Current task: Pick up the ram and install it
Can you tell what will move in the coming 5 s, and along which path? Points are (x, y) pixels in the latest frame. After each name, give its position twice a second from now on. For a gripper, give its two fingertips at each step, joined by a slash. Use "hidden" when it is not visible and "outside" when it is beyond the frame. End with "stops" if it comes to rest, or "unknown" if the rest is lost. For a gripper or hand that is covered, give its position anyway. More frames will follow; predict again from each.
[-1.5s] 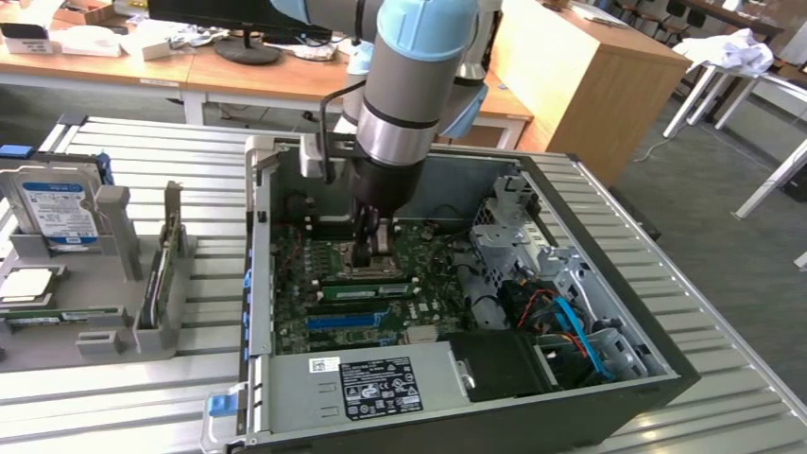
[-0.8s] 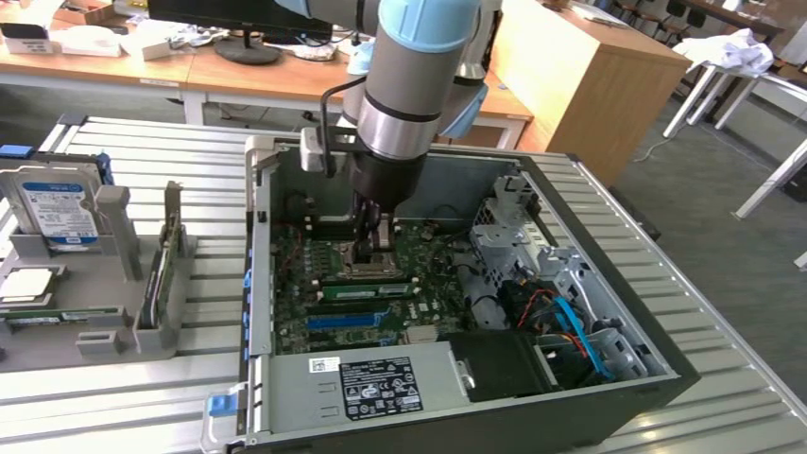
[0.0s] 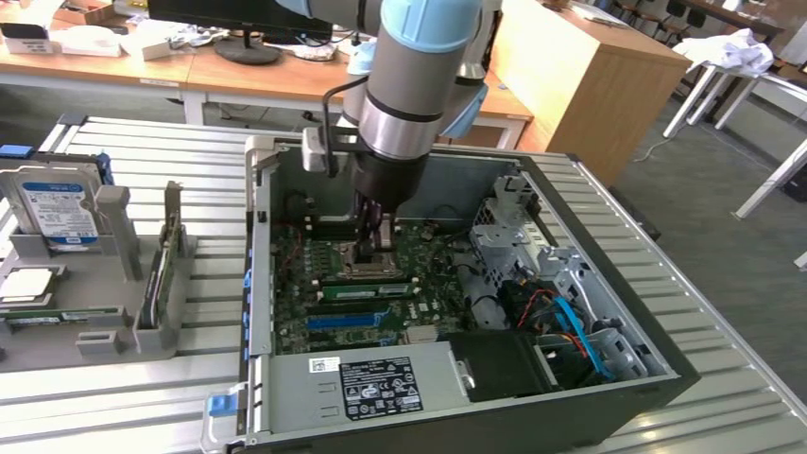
gripper: (361, 260)/(361, 261) (368, 261)/(368, 261) (375, 261)/(375, 261) (382, 261)/(382, 262) (387, 262)/(387, 262) stops

